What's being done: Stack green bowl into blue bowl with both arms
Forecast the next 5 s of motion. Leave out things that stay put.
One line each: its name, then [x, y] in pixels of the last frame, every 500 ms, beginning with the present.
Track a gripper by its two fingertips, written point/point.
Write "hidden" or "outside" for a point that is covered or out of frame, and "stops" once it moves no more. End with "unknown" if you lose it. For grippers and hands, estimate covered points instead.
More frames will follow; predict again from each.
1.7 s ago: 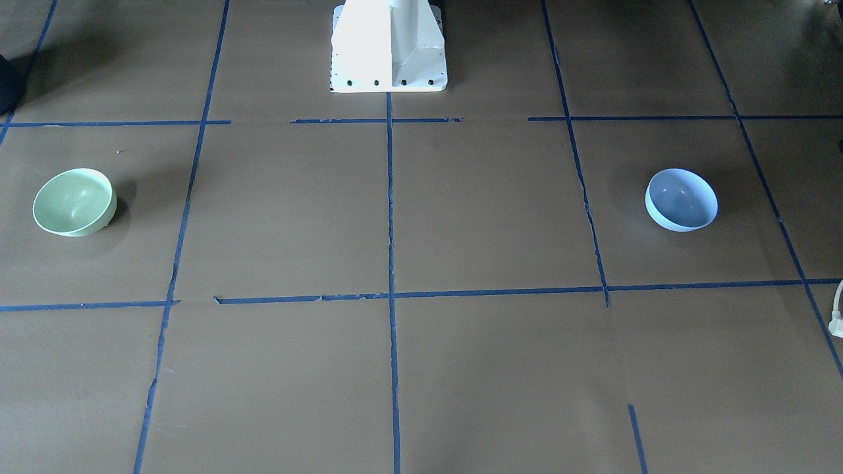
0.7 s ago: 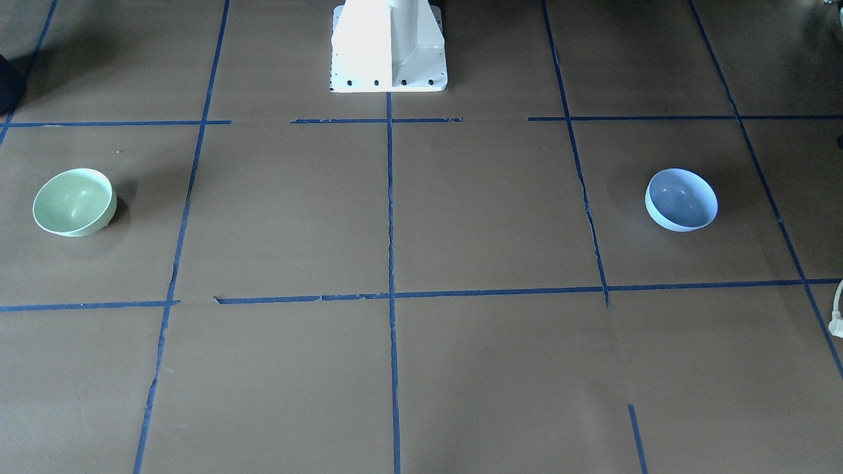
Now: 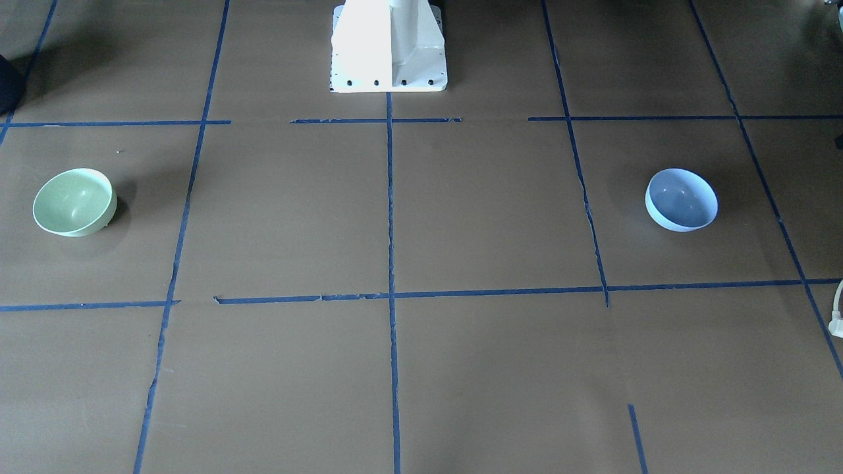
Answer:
blue bowl: [681, 200] [681, 200] [681, 200] [681, 200] [681, 200] [681, 200] [604, 201] [513, 201] [423, 201] [404, 198] [390, 197]
robot's left gripper: outside/[838, 145] outside/[836, 146] outside/[831, 150] [838, 189]/[793, 184] [761, 200]/[722, 196] [729, 199]/[696, 196] [696, 210]/[695, 210] [582, 218]/[581, 217] [455, 203]/[453, 203] [428, 199]/[426, 199] [421, 198]/[419, 198]

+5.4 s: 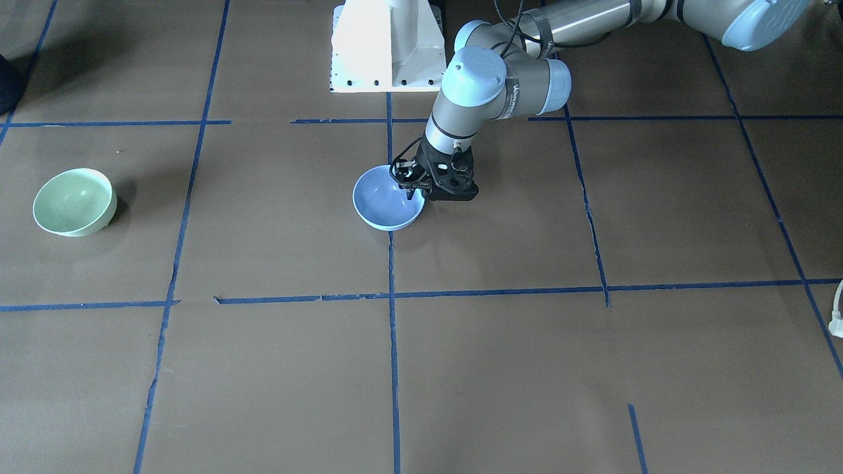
green bowl: [75, 203] [75, 203] [75, 203] [76, 203] [84, 202] [150, 197] [294, 186] [351, 184] [391, 184] [389, 188] [388, 192]
robot's left gripper: [428, 197]/[412, 197] [466, 190]/[422, 188] [508, 183]/[462, 182] [531, 177]/[484, 174] [537, 173]/[490, 170] [562, 171]/[514, 167] [613, 171]/[565, 165] [626, 172]/[578, 165] stops
robot's right gripper: outside [5, 169]/outside [29, 189]/outside [59, 204]/[17, 209] [74, 210]/[45, 214] [105, 209]/[103, 209] [274, 193]/[273, 193] [363, 178]/[361, 178] [367, 187]/[365, 187] [367, 190]/[365, 190] [373, 190]/[358, 189]

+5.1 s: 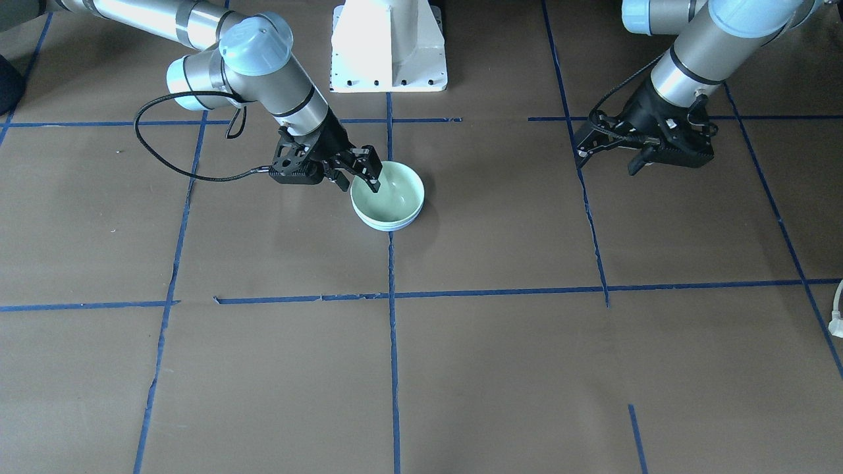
robot's left gripper: [626, 172]/[577, 165] [669, 177]/[619, 167] [787, 192]/[732, 178] outside/[840, 179] outside outside outside outside outside stops
robot's right gripper: [374, 189]/[349, 188] [258, 194]/[219, 192] [62, 189]/[17, 195] outside outside outside outside stops

